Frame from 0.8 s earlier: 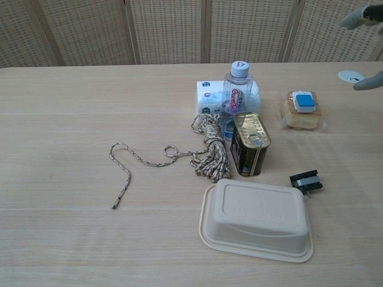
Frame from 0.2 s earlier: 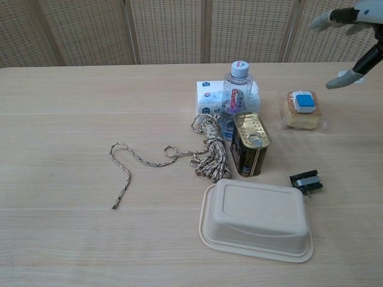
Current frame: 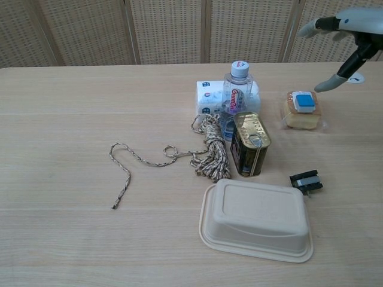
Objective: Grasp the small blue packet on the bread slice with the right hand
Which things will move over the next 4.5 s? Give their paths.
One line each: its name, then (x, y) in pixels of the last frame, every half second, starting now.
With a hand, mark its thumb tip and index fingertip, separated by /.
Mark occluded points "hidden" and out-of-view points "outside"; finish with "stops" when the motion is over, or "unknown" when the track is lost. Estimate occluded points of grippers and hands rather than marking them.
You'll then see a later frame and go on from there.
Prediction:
small blue and white packet: (305, 103) (305, 103) (305, 103) (305, 103) (305, 103) (305, 104) (305, 107) (304, 106) (304, 95) (307, 78)
right robot hand: (315, 90)/(299, 34) (306, 99)/(292, 65) (308, 107)/(296, 72) (311, 113)/(299, 80) (312, 116)/(303, 88) (310, 116)/(306, 94) (308, 117)/(307, 97) (305, 117)/(306, 97) (304, 105)/(307, 86) (306, 90)/(311, 69)

